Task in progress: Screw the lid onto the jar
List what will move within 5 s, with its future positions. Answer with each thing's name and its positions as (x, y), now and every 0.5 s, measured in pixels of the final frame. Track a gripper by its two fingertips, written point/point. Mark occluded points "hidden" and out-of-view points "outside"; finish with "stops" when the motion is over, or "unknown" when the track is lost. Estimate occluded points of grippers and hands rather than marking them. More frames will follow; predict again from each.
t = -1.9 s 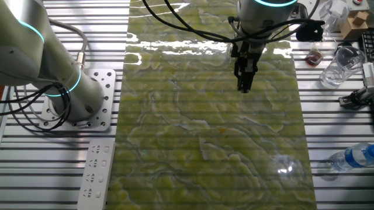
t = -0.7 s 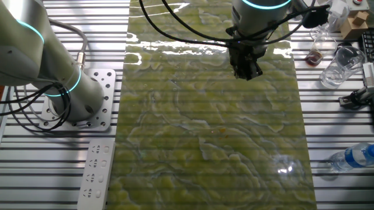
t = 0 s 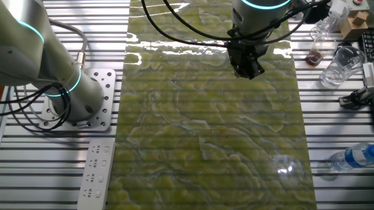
gripper: (239, 75)/(239, 75) (241, 71)/(241, 71) (243, 69)/(243, 69) (246, 60)/(246, 60) (247, 49)/(247, 49) (244, 36)/(244, 36) (237, 24)/(237, 24) (236, 25)/(236, 25) (235, 23)/(239, 26) (233, 19)/(248, 29) (230, 18)/(254, 33)

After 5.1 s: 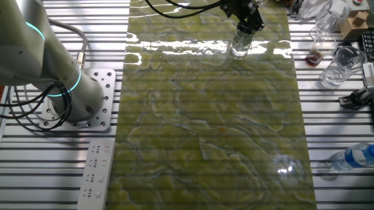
gripper: (231, 19)/(255, 33) (236, 22)/(255, 34) (237, 20)/(260, 35) (236, 23)/(259, 37) (236, 24)/(258, 39) (238, 26)/(256, 38) (240, 27)/(255, 37) (242, 25)/(255, 35) (243, 25)/(256, 36) (245, 25)/(258, 35) (246, 26)/(260, 36)

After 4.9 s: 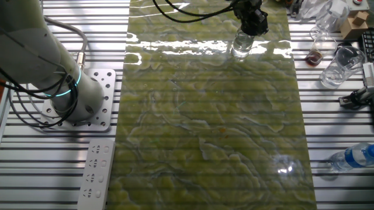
black round lid: (251, 29) (252, 30) (252, 30) (252, 30) (252, 30) (250, 31) (249, 35) stops

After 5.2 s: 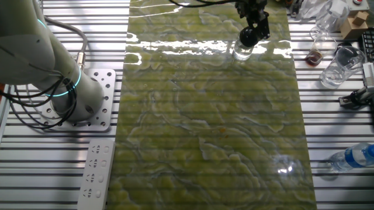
gripper: (244, 20)/(261, 41) (244, 21)/(263, 42) (245, 23)/(265, 45) (246, 25)/(267, 46) (245, 27)/(267, 48) (241, 25)/(262, 46) (240, 26)/(260, 48) (240, 27)/(259, 49) (240, 29)/(257, 48) (242, 31)/(254, 45) (243, 29)/(255, 43)

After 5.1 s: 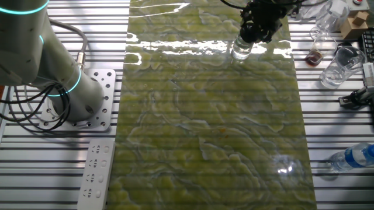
gripper: (243, 29)/(255, 43) (241, 27)/(253, 40) (238, 27)/(251, 40) stops

